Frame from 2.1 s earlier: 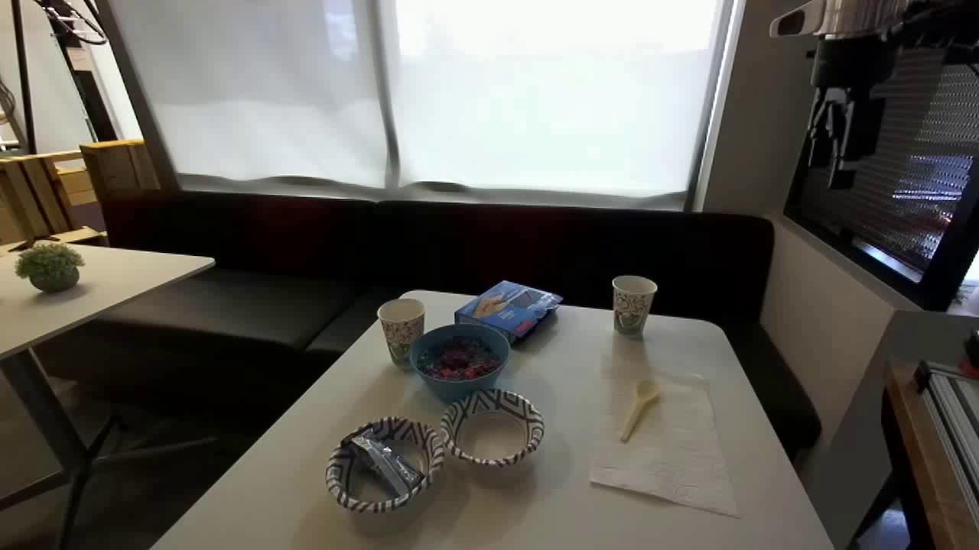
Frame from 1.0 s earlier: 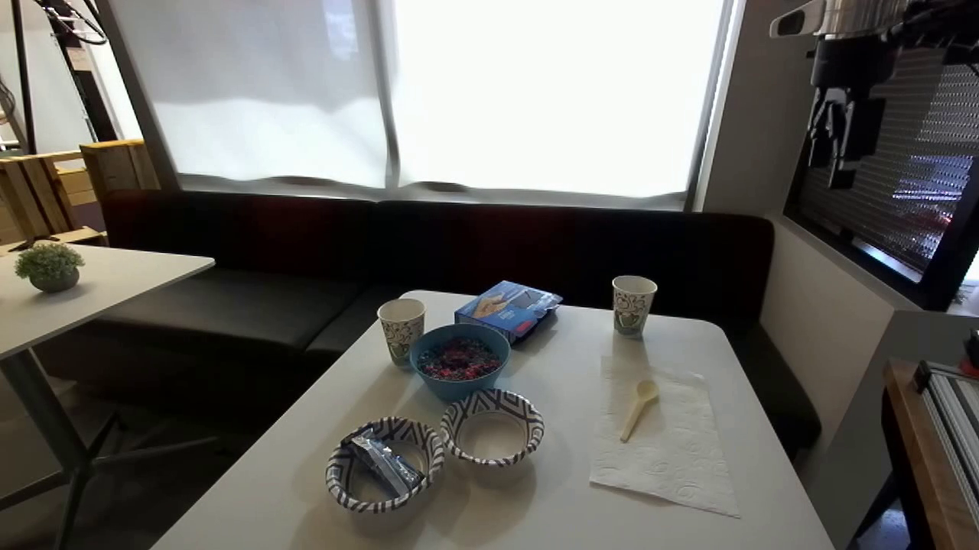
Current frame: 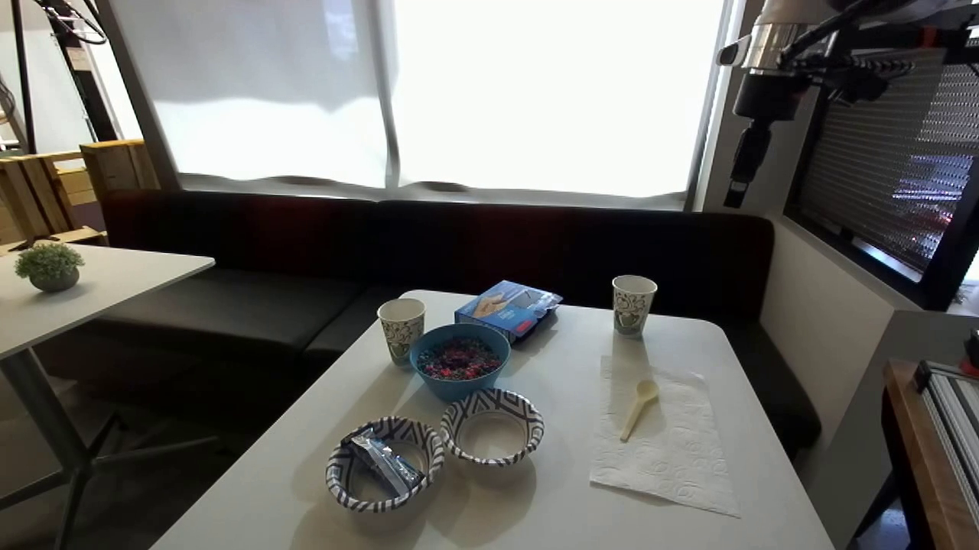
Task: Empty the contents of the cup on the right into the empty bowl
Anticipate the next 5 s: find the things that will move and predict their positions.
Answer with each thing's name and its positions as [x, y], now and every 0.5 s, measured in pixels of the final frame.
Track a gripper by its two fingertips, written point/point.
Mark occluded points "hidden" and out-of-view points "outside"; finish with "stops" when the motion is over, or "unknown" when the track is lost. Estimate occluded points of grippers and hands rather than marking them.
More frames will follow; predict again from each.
patterned paper cup: [632, 306] [632, 306] [632, 306] [632, 306] [632, 306] [633, 306] [633, 306] [643, 302] [654, 297] [662, 294] [651, 305]
gripper: [736, 193]/[732, 207] [686, 222]/[670, 234] [661, 249]/[641, 263] [657, 266]/[635, 280] [647, 283]/[627, 299] [637, 291]/[620, 309] [628, 300]/[622, 309] [630, 302]/[630, 303] [647, 296]/[647, 297] [664, 283]/[664, 283] [655, 294]/[655, 294]

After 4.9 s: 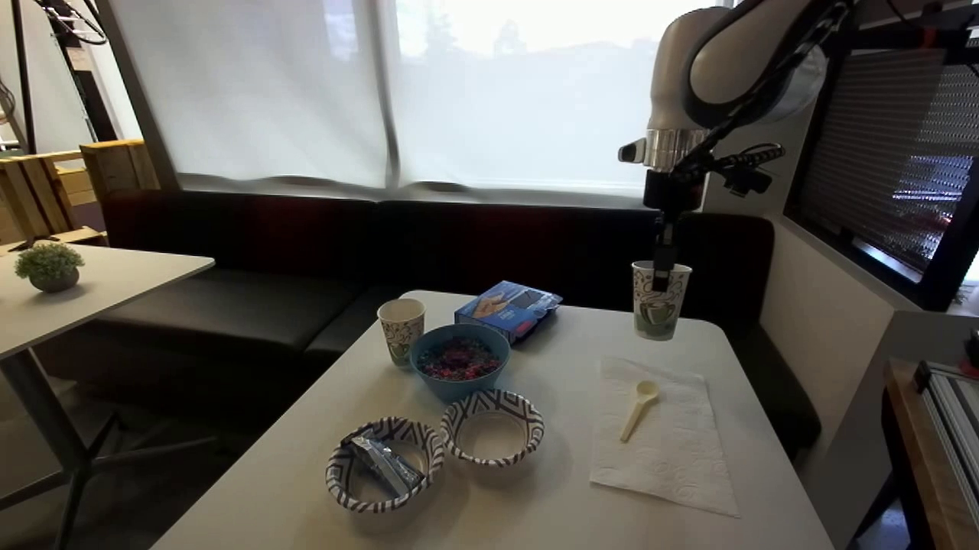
patterned paper cup: [659, 299] [595, 341] [530, 360] [505, 370] [506, 373] [498, 391] [482, 399] [473, 400] [474, 403] [469, 396] [459, 378]
gripper: [660, 289]/[660, 290] [600, 330]/[601, 331] [536, 346]/[537, 347] [515, 355]/[516, 355] [522, 347]/[522, 347] [515, 368]/[516, 367] [500, 373]/[500, 372] [491, 373]/[492, 372] [493, 376]/[493, 375] [488, 370]/[488, 369] [481, 347]/[482, 345]

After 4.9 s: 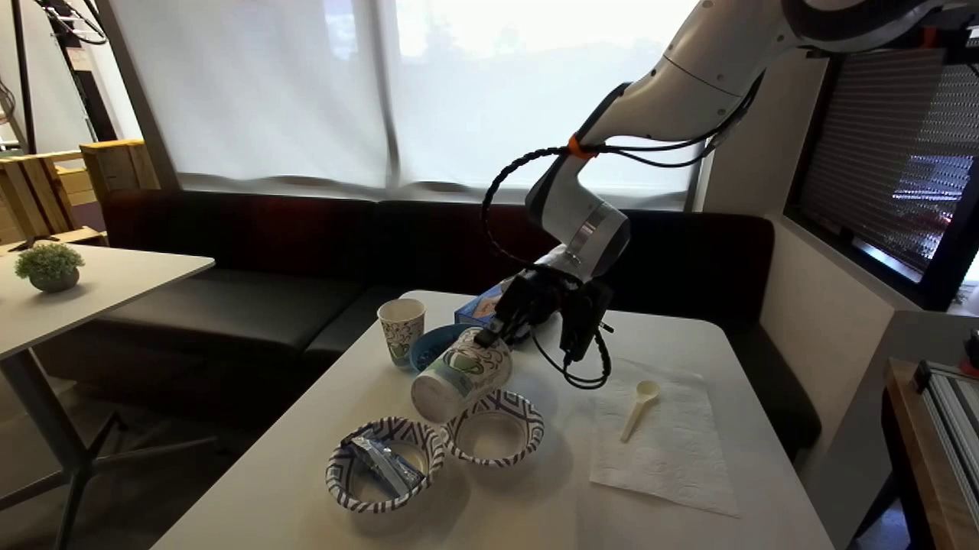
patterned paper cup: [460, 376] [456, 386] [450, 388] [451, 371] [444, 354] [442, 370] [479, 358] [525, 319] [529, 315] [486, 332] [458, 337]
gripper: [483, 349]/[483, 347] [477, 357]/[478, 356] [468, 369]/[468, 367] [470, 338]/[470, 336] [469, 327]/[469, 325] [456, 331]/[456, 329] [490, 328]/[490, 327] [535, 283]/[536, 282] [538, 280]/[539, 279] [497, 307]/[497, 307] [444, 332]/[445, 333]

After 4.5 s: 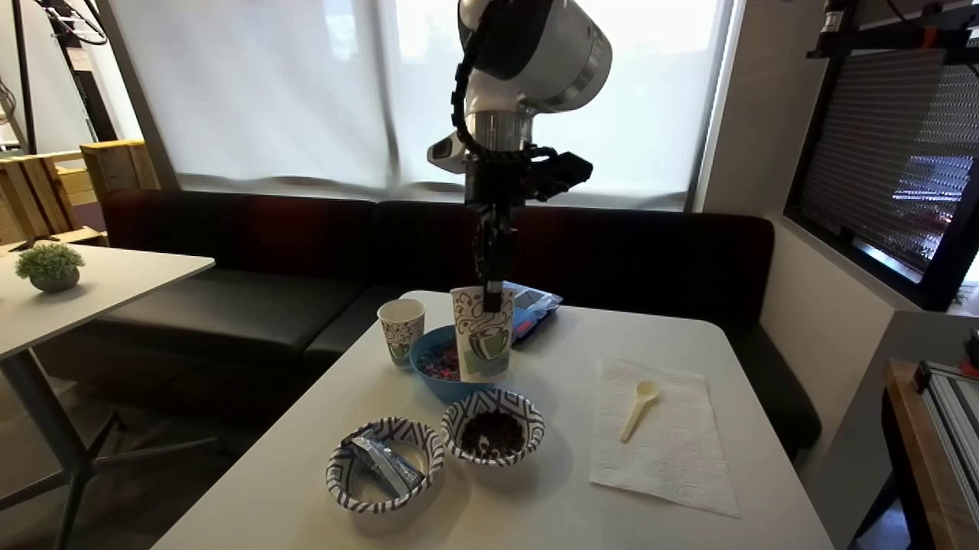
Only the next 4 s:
patterned paper cup: [483, 333] [456, 337] [429, 341] [404, 346] [399, 362] [392, 368] [393, 372] [395, 376] [396, 380]
gripper: [494, 310]/[494, 310] [440, 332]/[441, 333] [423, 338]/[424, 339] [415, 349]/[416, 351] [411, 365]/[412, 366] [403, 370]/[403, 371] [404, 373]/[408, 379] [411, 332]/[427, 360] [488, 236]/[493, 263]

